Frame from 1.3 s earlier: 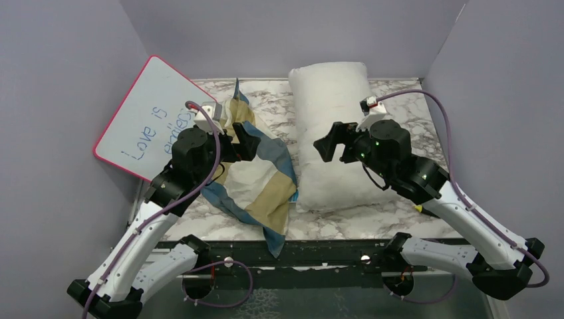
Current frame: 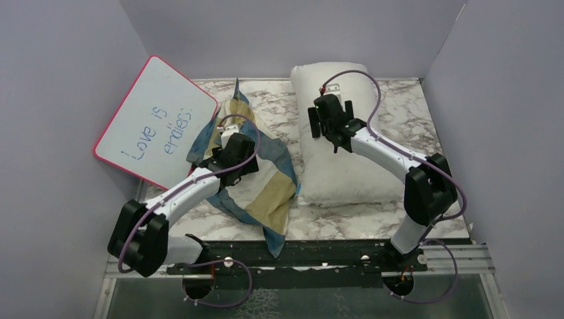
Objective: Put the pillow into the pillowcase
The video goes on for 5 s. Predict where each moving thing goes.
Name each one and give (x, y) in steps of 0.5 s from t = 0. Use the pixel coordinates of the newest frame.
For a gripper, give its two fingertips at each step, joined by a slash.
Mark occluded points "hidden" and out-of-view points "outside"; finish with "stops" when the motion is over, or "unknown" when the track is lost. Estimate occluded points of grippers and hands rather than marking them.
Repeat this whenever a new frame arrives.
blue, tan and cream checked pillowcase: (248, 169) (263, 163) (278, 157) (293, 152) (287, 155) (283, 157) (283, 155) (280, 153) (275, 149) (287, 140) (288, 140)
robot's left gripper: (231, 167)/(252, 163) (250, 137)/(250, 137) (265, 89)/(265, 89) (288, 93)/(301, 93) (260, 130)/(277, 129) (266, 131)/(280, 129) (271, 131)/(284, 127) (267, 133)/(280, 129) (225, 103)/(246, 103) (240, 140)/(256, 150) (241, 127)/(256, 139)
robot's right gripper: (321, 127)/(345, 123) (314, 123)/(338, 118) (307, 142)/(324, 136) (326, 136)/(346, 135) (305, 163)/(321, 157) (289, 195)/(295, 173) (283, 219)/(280, 196) (281, 184)/(281, 184) (288, 115)/(288, 115) (322, 97)/(323, 97) (319, 102)/(319, 102)

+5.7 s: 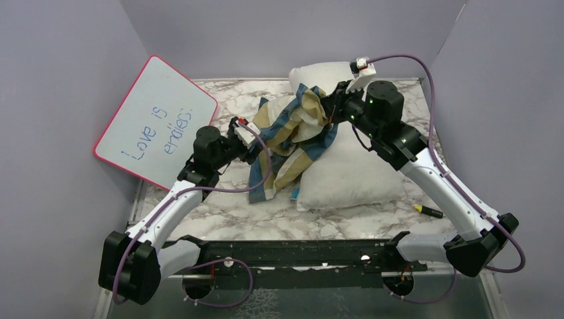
blue, tan and cream checked pillowcase: (289, 140) (289, 140) (277, 108) (282, 126) (280, 139) (278, 152) (257, 144) (251, 155) (250, 143) stops
robot's left gripper: (253, 127)/(266, 143) (261, 138)/(262, 139) (188, 46)/(188, 46) (192, 56)/(192, 56) (175, 71)/(175, 71) (155, 90)/(155, 90) (157, 52)/(157, 52) (170, 86)/(170, 86) (160, 78)/(180, 70) (184, 82)/(212, 76) (193, 79)/(221, 75)
robot's right gripper: (319, 99)/(319, 99) (318, 98)/(318, 98) (358, 71)/(358, 71) (371, 58)/(371, 58) (310, 68)/(310, 68) (397, 133)/(397, 133) (339, 67)/(339, 66) (279, 75)/(281, 74) (294, 83)/(318, 74) (313, 87)/(336, 81) (305, 101)/(324, 94)

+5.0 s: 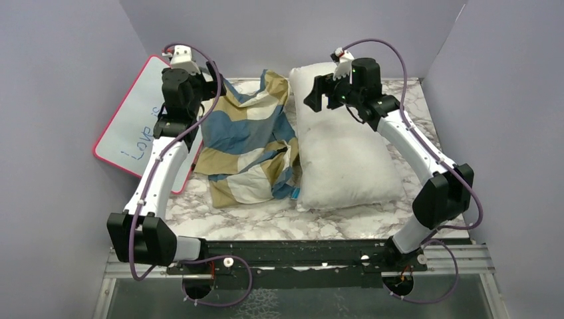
white pillow: (341, 141) (341, 141) (339, 137) (336, 120) (332, 109) (337, 127) (339, 134) (340, 133) (346, 126) (358, 120) (364, 117)
robot's left gripper: (194, 79)/(221, 75) (222, 113)/(245, 113) (231, 150)/(253, 155) (221, 149)/(244, 150) (219, 139)/(243, 137) (224, 136)/(247, 134) (231, 123)/(253, 120) (251, 109)/(270, 106) (278, 117)/(286, 116) (293, 128)/(306, 128) (271, 116)/(292, 121)
robot's right gripper: (305, 101)/(324, 94) (318, 95)/(343, 91) (326, 102)/(328, 101) (326, 76)/(326, 75) (321, 73)/(321, 72) (327, 111)/(328, 105) (324, 113)/(341, 97) (331, 140)/(348, 143) (346, 132)/(368, 134) (354, 121)/(376, 123) (341, 121)/(361, 117)

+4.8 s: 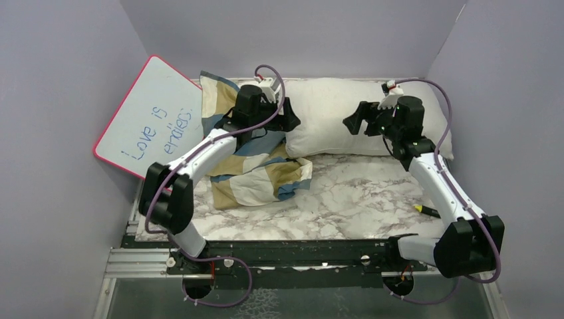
robot's left gripper: (282, 119)/(300, 122) (254, 138)/(277, 144) (237, 148)/(261, 154) (225, 158)/(250, 156) (216, 184)/(229, 174) (212, 203)/(220, 194) (214, 207)/(224, 195) (218, 202)/(222, 198) (218, 179)/(218, 179) (199, 167)/(199, 167) (200, 180)/(201, 179)
robot's right gripper: (345, 120)/(365, 118) (335, 116)/(353, 114) (304, 157)/(319, 161) (304, 182)/(310, 184) (314, 180)/(314, 180) (315, 182)/(315, 182) (315, 181)/(315, 181) (315, 181)/(315, 181) (322, 177)/(322, 177) (332, 178)/(332, 178) (333, 190)/(333, 190)

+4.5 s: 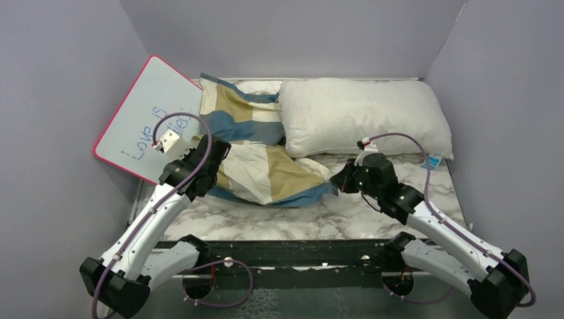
white pillow: (364, 117) (364, 117) (364, 117) (364, 117) (364, 117) (363, 117) (361, 117) (355, 119) (342, 124) stops
blue, tan and cream checked pillowcase: (253, 145) (254, 154) (254, 162) (255, 168) stops
robot's left gripper: (197, 165)/(197, 165) (200, 182)/(202, 180) (213, 171)/(226, 164) (254, 174)/(266, 173) (265, 157)/(281, 156) (277, 136)/(294, 133) (296, 130)/(296, 129) (290, 123)/(290, 123) (264, 134)/(270, 135) (248, 139)/(270, 147) (243, 147)/(265, 158)
robot's right gripper: (333, 177)/(333, 177) (332, 192)/(332, 192) (324, 185)/(336, 185) (313, 165)/(327, 161) (310, 140)/(326, 131) (320, 138)/(338, 127) (323, 146)/(341, 134) (316, 132)/(337, 116) (305, 120)/(322, 98) (296, 122)/(307, 100) (296, 123)/(297, 120)

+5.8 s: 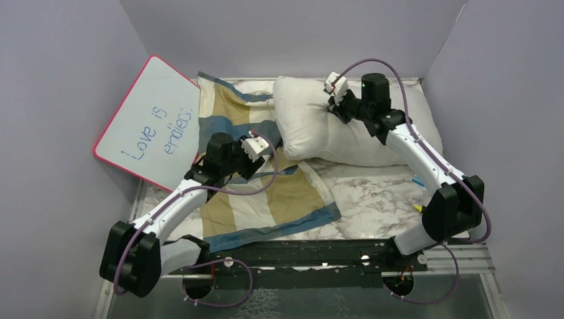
white pillow: (353, 122) (364, 121) (363, 123) (365, 127) (366, 128) (370, 128) (369, 134) (362, 144) (365, 141) (368, 137) (371, 136)
robot's left gripper: (254, 152)/(262, 164) (260, 158)/(266, 171) (271, 147)/(272, 147) (272, 125)/(276, 130) (270, 141)/(278, 152) (275, 143)/(275, 143) (281, 104)/(281, 104) (271, 100)/(271, 100) (256, 103)/(264, 108) (261, 134)/(264, 142) (256, 138)/(261, 152)
robot's right gripper: (329, 107)/(329, 107) (339, 105)/(339, 105) (340, 106)/(340, 105) (342, 115)/(342, 115) (344, 115)/(345, 114) (349, 115)/(349, 114) (345, 117)/(346, 117) (331, 130)/(331, 130) (337, 121)/(337, 121) (342, 118)/(342, 118) (345, 117)/(345, 116)

